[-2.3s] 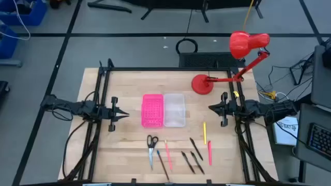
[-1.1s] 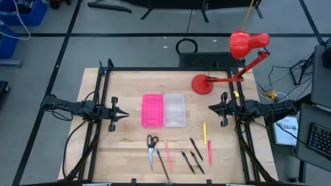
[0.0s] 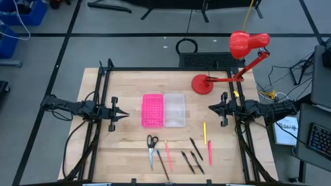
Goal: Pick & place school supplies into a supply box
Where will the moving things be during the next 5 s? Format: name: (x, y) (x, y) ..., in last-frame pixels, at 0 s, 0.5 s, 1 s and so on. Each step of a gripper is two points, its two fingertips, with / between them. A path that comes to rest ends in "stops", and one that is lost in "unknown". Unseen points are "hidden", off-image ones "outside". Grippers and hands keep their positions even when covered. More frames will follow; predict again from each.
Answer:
robot's left gripper: (129, 115)/(129, 116) (129, 115)/(129, 116) (129, 115)/(129, 116) (129, 115)/(129, 116) (128, 113)/(128, 114) (128, 112)/(128, 114) (128, 112)/(128, 113) (128, 111)/(128, 111) (128, 111)/(128, 111) (128, 106)/(129, 108) (128, 104)/(129, 105)
robot's right gripper: (208, 108)/(208, 108) (208, 108)/(208, 108) (208, 108)/(208, 108) (208, 108)/(208, 108) (208, 108)/(208, 108) (209, 106)/(209, 106) (205, 102)/(205, 102) (199, 123)/(199, 123) (214, 145)/(214, 145) (207, 149)/(210, 148) (208, 153)/(215, 152)

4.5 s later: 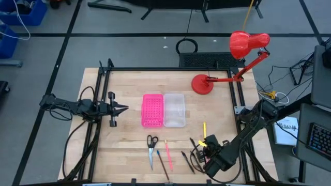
pink highlighter: (209, 153) hidden hidden (210, 152) (200, 137) (182, 118) (173, 110) stops
robot's right gripper: (207, 149)/(210, 148) (208, 153)/(215, 152) (211, 152)/(215, 151) (214, 152)/(215, 151) (201, 141)/(201, 141) (176, 112)/(177, 112) (171, 112)/(172, 112) (172, 110)/(172, 110) (171, 110)/(173, 110) (175, 94)/(177, 92) (196, 99)/(196, 99)

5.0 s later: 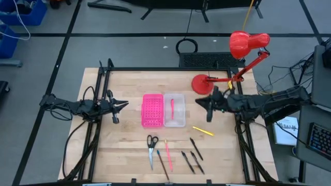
robot's right gripper: (196, 99)/(196, 99) (198, 106)/(198, 106) (198, 112)/(198, 112) (196, 116)/(196, 116) (194, 115)/(194, 115) (195, 128)/(196, 125) (196, 127)/(198, 121) (201, 131)/(203, 125) (206, 130)/(206, 129) (206, 125)/(206, 124) (194, 117)/(194, 116)

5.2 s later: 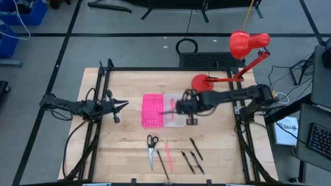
robot's right gripper: (185, 107)/(185, 106) (175, 93)/(174, 92) (171, 105)/(170, 104) (174, 108)/(174, 108) (172, 110)/(171, 110) (170, 109)/(170, 109) (168, 114)/(167, 114) (168, 109)/(165, 108) (170, 104)/(170, 101) (189, 109)/(189, 109) (203, 100)/(203, 100)

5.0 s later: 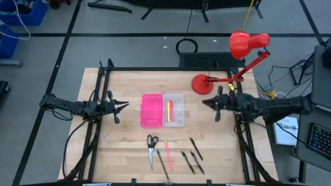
robot's left gripper: (129, 102)/(129, 104) (129, 102)/(129, 104) (128, 101)/(129, 102) (132, 100)/(132, 101) (148, 110)/(148, 110) (151, 130)/(152, 131) (153, 141)/(159, 142) (149, 140)/(155, 141) (150, 137)/(155, 139) (148, 139)/(153, 141) (150, 139)/(152, 140)

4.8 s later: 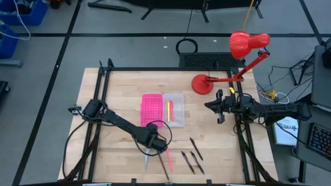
black-handled scissors: (148, 152) (149, 149) (157, 133) (166, 114) (171, 107) (171, 107) (170, 110) stops
robot's left gripper: (150, 139)/(152, 140) (151, 137)/(153, 138) (163, 123)/(165, 123) (171, 99)/(173, 99) (176, 96)/(178, 97) (174, 98)/(176, 98) (171, 100)/(173, 100) (170, 100)/(175, 103) (156, 84)/(161, 88) (148, 101)/(149, 102) (137, 102)/(137, 102)

